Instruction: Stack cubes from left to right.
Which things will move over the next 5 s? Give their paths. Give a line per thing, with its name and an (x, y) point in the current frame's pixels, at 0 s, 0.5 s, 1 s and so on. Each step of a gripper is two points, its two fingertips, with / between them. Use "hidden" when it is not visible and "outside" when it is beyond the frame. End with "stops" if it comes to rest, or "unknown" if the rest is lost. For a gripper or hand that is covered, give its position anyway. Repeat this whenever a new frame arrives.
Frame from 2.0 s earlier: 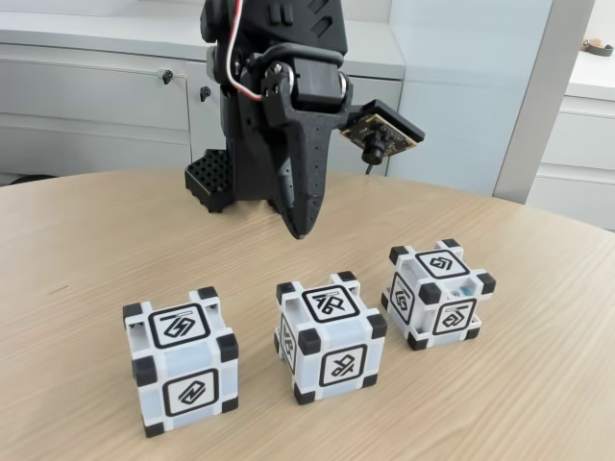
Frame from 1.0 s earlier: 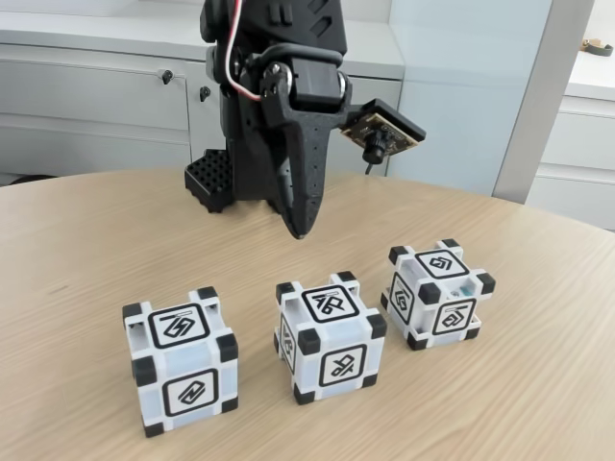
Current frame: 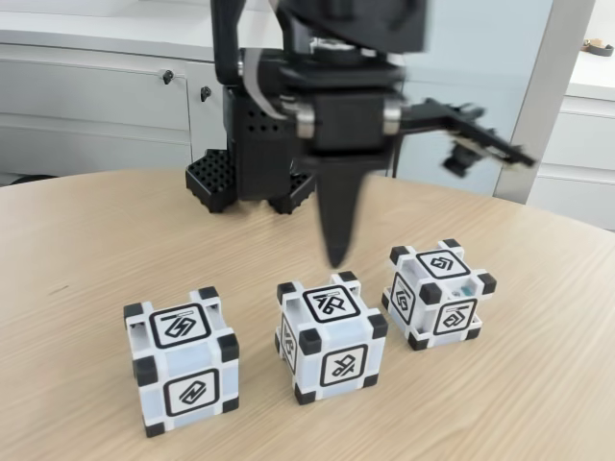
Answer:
white marker cube with teal spots: (438, 294) (438, 294) (439, 293) (475, 243) (400, 178) (205, 177) (144, 231) (147, 267) (155, 290) (159, 297) (160, 299)
black robot gripper: (336, 267)/(332, 255) (526, 270)/(420, 227) (486, 309)/(422, 261) (515, 272)/(448, 236) (441, 201)/(367, 177) (213, 210)/(210, 183) (140, 277)/(159, 234) (147, 320)/(160, 263) (173, 324)/(178, 261) (242, 210)/(239, 166) (348, 282)/(298, 193)

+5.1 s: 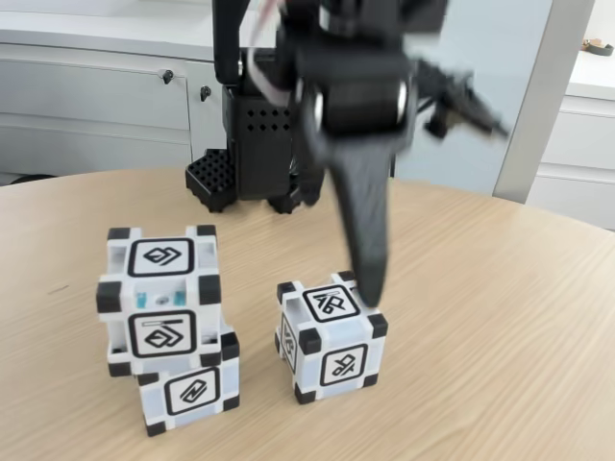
white marker cube with teal spots: (160, 299) (160, 299) (160, 299) (160, 299) (160, 299) (160, 299) (160, 299) (160, 299) (160, 299) (174, 296) (180, 292)
white cube with looped marker: (330, 336) (328, 346) (331, 345) (384, 130) (247, 115) (201, 137) (155, 159) (125, 178) (107, 195) (152, 199) (171, 202)
white cube with paperclip marker: (182, 360) (182, 360) (182, 360) (182, 360) (182, 360) (182, 360) (182, 360) (182, 360) (182, 360) (196, 348) (199, 344)
black robot gripper: (371, 305)/(309, 205) (355, 389)/(320, 308) (351, 389)/(324, 325) (419, 126)/(353, 115) (258, 128)/(250, 113) (208, 153)/(211, 133) (158, 178)/(171, 153) (126, 200)/(147, 171) (108, 220)/(133, 188) (162, 220)/(168, 189) (212, 162)/(205, 134)

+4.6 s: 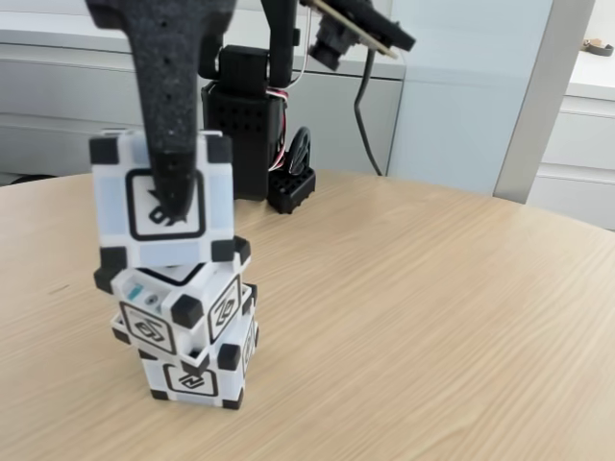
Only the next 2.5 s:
white marker cube with teal spots: (177, 295) (180, 291) (184, 288) stops
white cube with looped marker: (163, 200) (173, 203) (183, 205) (187, 206) stops
black robot gripper: (175, 220)/(177, 188) (221, 147)/(212, 121) (268, 74)/(247, 54) (320, 145)/(305, 134) (330, 227)/(323, 223) (322, 237)/(316, 234)

